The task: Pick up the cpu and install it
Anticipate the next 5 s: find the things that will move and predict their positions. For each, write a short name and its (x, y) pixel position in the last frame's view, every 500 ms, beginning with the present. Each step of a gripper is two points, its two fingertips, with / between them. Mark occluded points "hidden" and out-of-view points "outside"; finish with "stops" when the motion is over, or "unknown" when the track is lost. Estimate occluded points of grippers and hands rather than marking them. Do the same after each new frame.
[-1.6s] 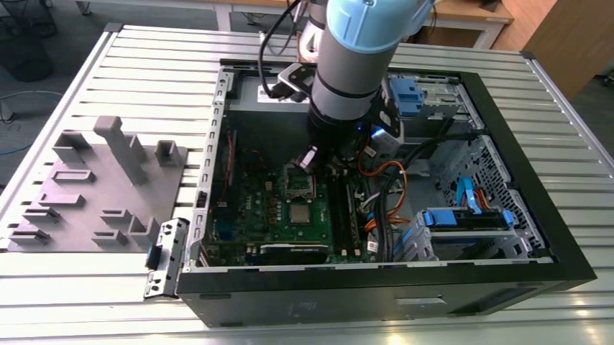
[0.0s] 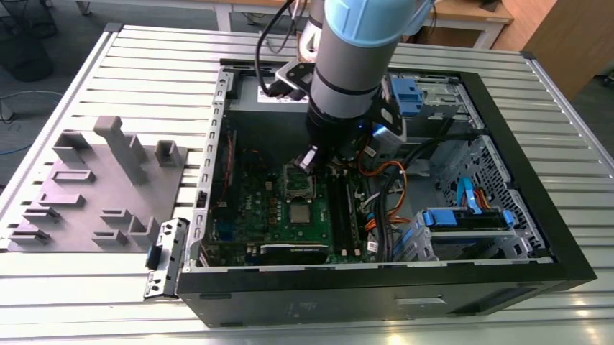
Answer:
metal CPU socket retention bracket: (298, 181) (298, 182) (298, 183) (298, 184) (298, 186) (298, 188) (298, 189) (298, 191) (298, 193) (298, 197) (299, 202)
gripper: (321, 174)/(321, 174) (322, 176)/(321, 176) (322, 177)/(322, 177) (322, 180)/(322, 180) (323, 183)/(323, 183) (323, 186)/(323, 186) (323, 189)/(323, 189) (323, 192)/(323, 192) (324, 193)/(323, 194) (324, 194)/(324, 194) (329, 194)/(328, 195)

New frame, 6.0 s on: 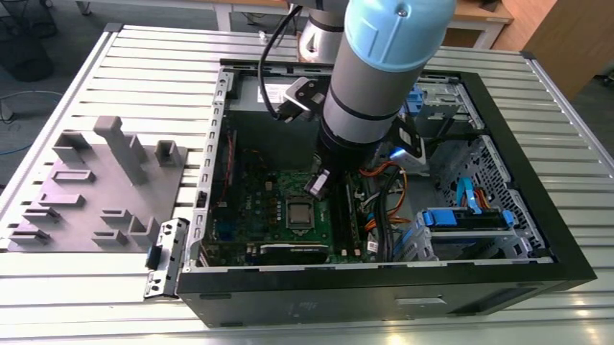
gripper: (331, 194)/(330, 195) (330, 193)/(330, 193) (330, 190)/(330, 190) (330, 187)/(330, 187) (329, 183)/(329, 184) (329, 181)/(329, 181) (329, 181)/(329, 181) (329, 182)/(329, 182) (329, 185)/(329, 185) (326, 187)/(326, 188) (323, 189)/(323, 189)

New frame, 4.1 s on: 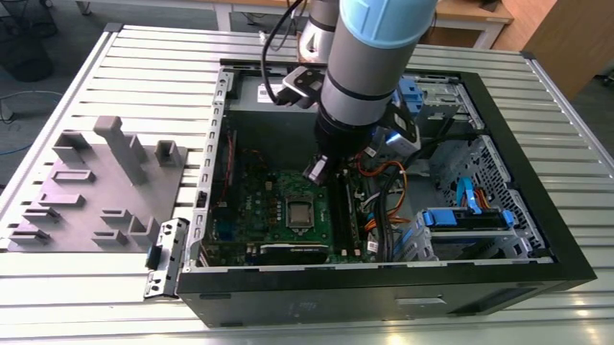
gripper: (329, 186)/(328, 186) (326, 188)/(325, 188) (323, 189)/(323, 189) (321, 190)/(321, 190) (318, 191)/(318, 191) (317, 191)/(317, 192) (317, 191)/(317, 192) (316, 191)/(316, 192) (311, 192)/(311, 193) stops

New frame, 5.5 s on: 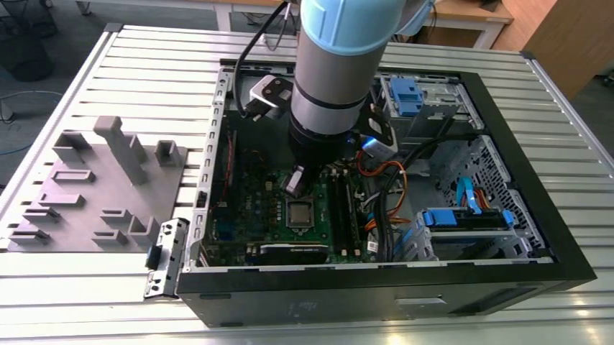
gripper: (309, 194)/(308, 194) (309, 194)/(308, 194) (309, 190)/(309, 190) (310, 186)/(309, 186) (310, 185)/(309, 186) (310, 184)/(310, 185) (311, 181)/(311, 181) (313, 180)/(313, 180) (319, 179)/(319, 179) (325, 178)/(324, 178) (328, 175)/(327, 175)

